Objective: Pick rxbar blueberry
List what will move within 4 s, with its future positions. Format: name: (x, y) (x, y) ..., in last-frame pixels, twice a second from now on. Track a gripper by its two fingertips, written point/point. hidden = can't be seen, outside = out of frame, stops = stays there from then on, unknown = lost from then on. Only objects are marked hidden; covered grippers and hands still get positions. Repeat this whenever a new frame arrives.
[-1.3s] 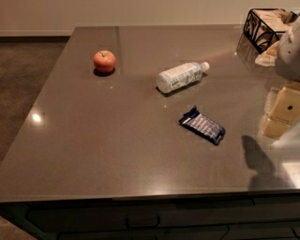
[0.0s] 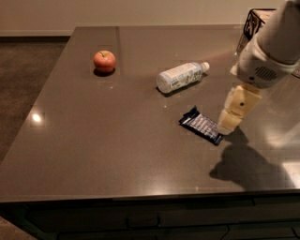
dark blue snack bar: (202, 126) (202, 126) (202, 126) (202, 126) (202, 126) (202, 126) (203, 125) (203, 125) (203, 114)
robot gripper: (223, 132)/(232, 93) (212, 136)/(221, 100) (203, 143)/(213, 108) (198, 150)/(208, 114) (196, 153)/(206, 116) (197, 147)/(206, 116) (199, 139)/(205, 118) (201, 134)/(205, 120) (201, 123)/(205, 110)

